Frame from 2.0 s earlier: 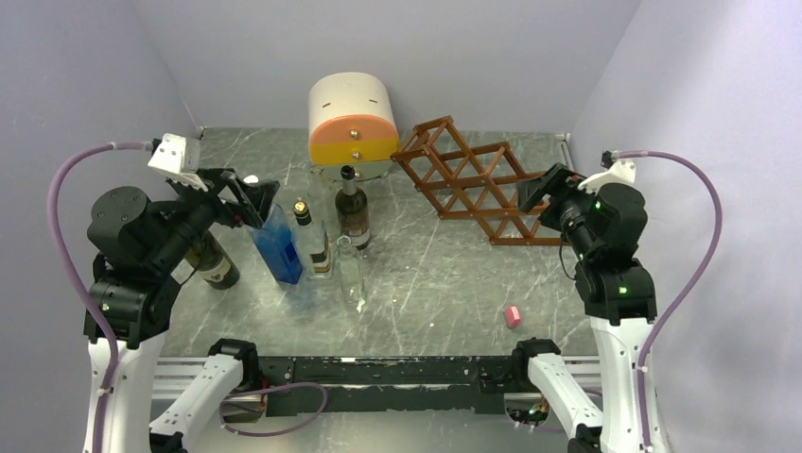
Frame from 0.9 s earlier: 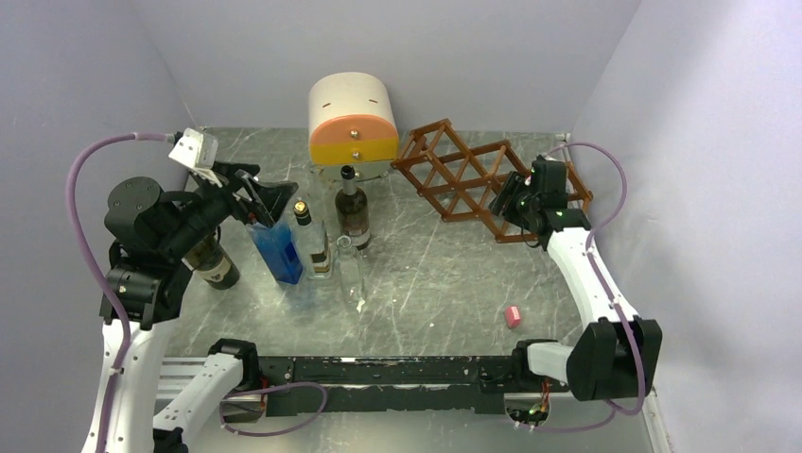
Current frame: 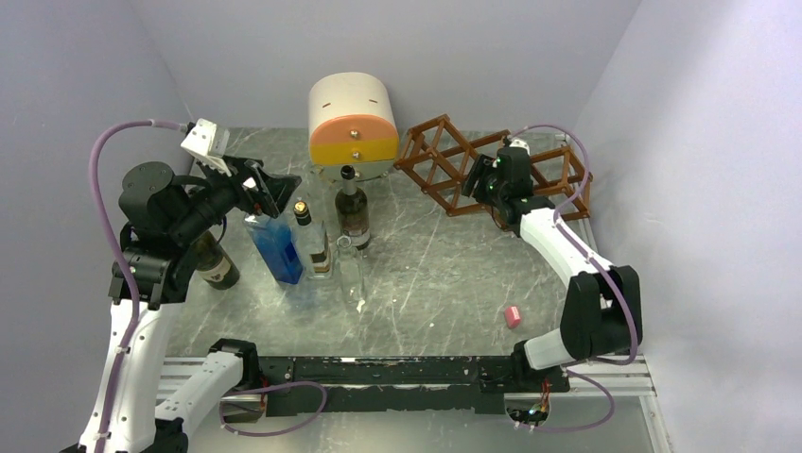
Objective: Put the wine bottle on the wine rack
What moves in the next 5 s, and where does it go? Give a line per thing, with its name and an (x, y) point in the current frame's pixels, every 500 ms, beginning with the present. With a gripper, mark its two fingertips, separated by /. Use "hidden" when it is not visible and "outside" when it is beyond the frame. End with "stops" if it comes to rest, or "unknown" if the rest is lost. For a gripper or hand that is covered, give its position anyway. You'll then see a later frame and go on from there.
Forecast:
olive wine bottle with silver neck: (352, 213) (352, 213) (352, 213) (354, 213) (361, 217) (383, 228) (383, 229) (383, 229) (394, 217) (407, 201) (413, 193)
robot's left gripper: (263, 162)/(299, 176) (268, 163)/(302, 179) (326, 159)/(350, 174) (343, 170)/(361, 177) (359, 176)/(369, 181) (380, 185)/(398, 199) (353, 156)/(384, 179) (319, 152)/(356, 170) (325, 157)/(361, 173) (370, 174)/(394, 200) (399, 191)/(412, 222)
robot's right gripper: (463, 184)/(483, 191) (446, 178)/(467, 182) (438, 206)/(459, 210) (440, 218)/(461, 223) (440, 220)/(462, 224) (421, 224)/(443, 220) (393, 212)/(412, 200) (373, 199)/(390, 187) (386, 186)/(394, 181) (419, 160)/(429, 157) (429, 153)/(439, 151)

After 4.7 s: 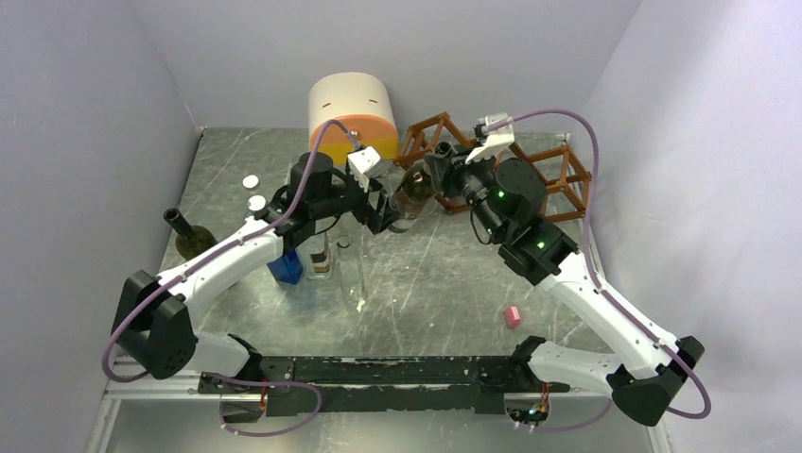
olive wine bottle with silver neck: (414, 193) (412, 194) (413, 196) (413, 174) (405, 178) (401, 177) (399, 179) (409, 175) (448, 158) (452, 190) (448, 230)
robot's left gripper: (384, 188)/(404, 214) (406, 195)/(414, 225) (407, 192)/(411, 225) (404, 141)/(407, 180) (405, 151)/(399, 181) (411, 156)/(401, 180) (410, 161)/(399, 186) (409, 159)/(398, 189) (405, 154)/(400, 190) (359, 106)/(395, 136) (356, 150)/(390, 167)
robot's right gripper: (428, 154)/(439, 152) (429, 157)/(438, 154) (427, 170)/(451, 159) (464, 167)/(493, 157) (438, 194)/(468, 184) (428, 219)/(453, 210) (424, 230)/(441, 223) (423, 231)/(433, 226) (454, 214)/(465, 212) (456, 241)/(467, 240) (453, 272)/(463, 271)

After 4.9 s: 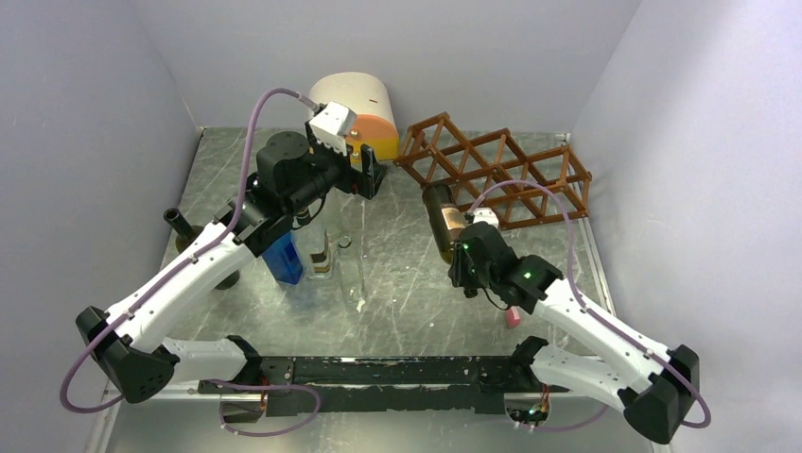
olive wine bottle with silver neck: (447, 230) (456, 231) (456, 225) (459, 208) (462, 195) stops
robot's left gripper: (356, 149)/(390, 167) (353, 161)/(386, 179) (351, 166)/(384, 185) (348, 167)/(381, 186) (347, 169)/(380, 188) (345, 170)/(378, 189) (343, 169)/(376, 189) (344, 170)/(377, 191) (344, 170)/(377, 191) (337, 168)/(371, 188) (301, 152)/(340, 172)
robot's right gripper: (453, 272)/(463, 271) (457, 272)/(468, 272) (452, 259)/(462, 260) (449, 243)/(459, 246) (449, 229)/(458, 233) (451, 221)/(461, 224) (451, 215)/(465, 219) (446, 197)/(473, 204) (482, 188)/(509, 199) (464, 189)/(487, 189) (373, 244)/(388, 226)

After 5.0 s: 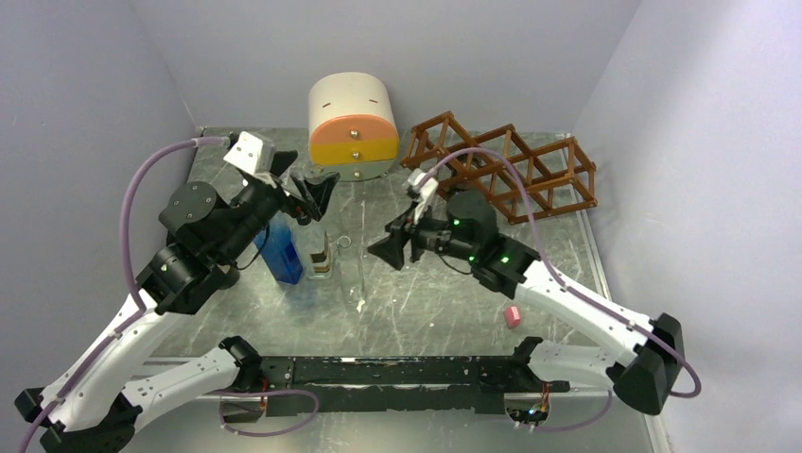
empty clear glass bottle: (352, 275) (352, 275) (360, 269) (400, 242) (419, 235) (419, 235) (416, 229) (415, 200) (414, 186) (403, 188) (400, 191)
robot's left gripper: (299, 152)/(338, 172) (294, 150)/(334, 169) (296, 152)/(336, 171) (332, 166)/(366, 188) (393, 222)/(403, 256) (413, 238)/(411, 275) (416, 244)/(414, 268) (405, 174)/(411, 202) (397, 156)/(397, 179) (398, 164)/(395, 184) (400, 171)/(397, 190)
robot's right gripper: (368, 247)/(384, 228) (337, 255)/(346, 238) (343, 244)/(348, 236) (407, 208)/(417, 203) (434, 209)/(444, 204) (436, 219)/(445, 212) (432, 220)/(441, 211) (449, 207)/(476, 188) (451, 182)/(484, 172) (421, 220)/(453, 205) (405, 233)/(436, 219)

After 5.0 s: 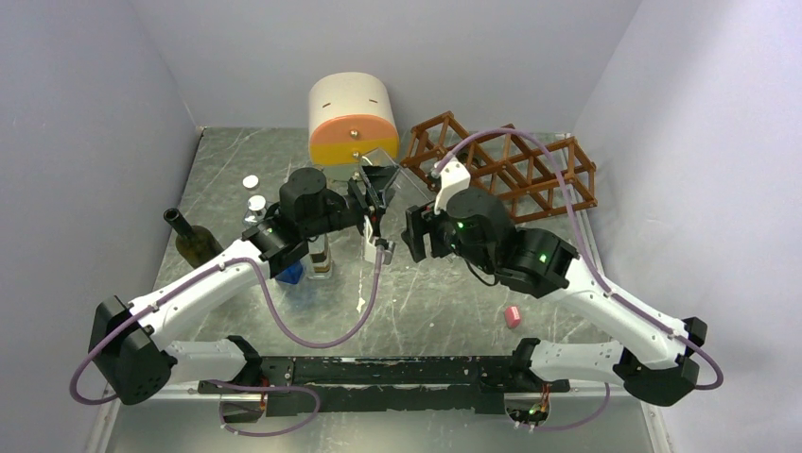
empty clear glass bottle: (400, 191) (401, 191) (444, 178) (484, 207) (498, 230) (508, 228) (516, 219) (517, 212) (516, 205) stops
robot's left gripper: (400, 171)/(397, 190) (401, 169)/(396, 195) (390, 149)/(399, 187) (369, 153)/(401, 177) (373, 183)/(403, 196) (372, 188)/(401, 202) (369, 194)/(398, 208) (367, 199)/(394, 216) stops
robot's right gripper: (404, 233)/(434, 219) (410, 231)/(433, 222) (448, 209)/(473, 208) (474, 233)/(498, 237) (483, 256)/(506, 262) (499, 249)/(519, 258) (502, 240)/(522, 248) (505, 230)/(526, 234) (506, 222)/(527, 226) (508, 218)/(528, 223) (504, 207)/(535, 216)

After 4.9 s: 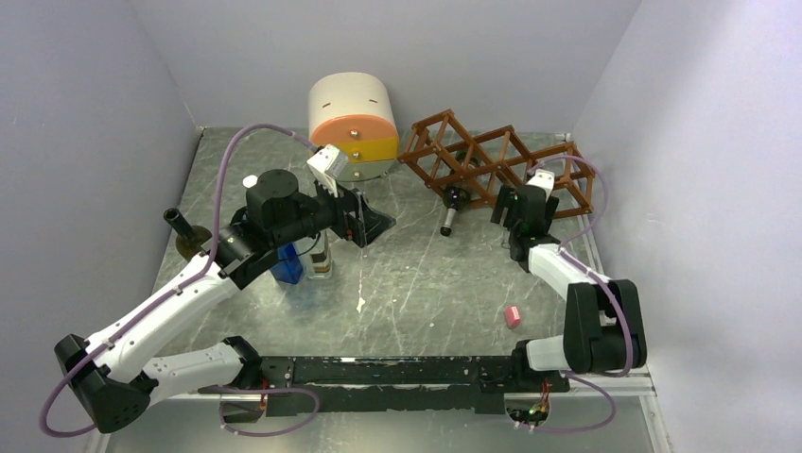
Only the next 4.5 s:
clear bottle with black and gold cap: (315, 244) (315, 244) (315, 244) (315, 244) (315, 244) (315, 244) (314, 244) (336, 242) (377, 239) (400, 238)
robot's left gripper: (368, 201)/(394, 220) (367, 201)/(393, 220) (348, 181)/(381, 199) (316, 156)/(356, 174) (253, 140)/(301, 160) (256, 146)/(303, 165) (256, 147)/(303, 165) (267, 152)/(312, 169) (316, 182)/(352, 207) (370, 217)/(391, 247)
robot's right gripper: (504, 208)/(535, 216) (509, 189)/(539, 201) (486, 175)/(514, 180) (391, 210)/(411, 202) (322, 224)/(338, 207) (294, 219)/(303, 207) (292, 220)/(300, 209) (316, 220)/(322, 212) (376, 201)/(386, 196) (404, 197)/(415, 195)

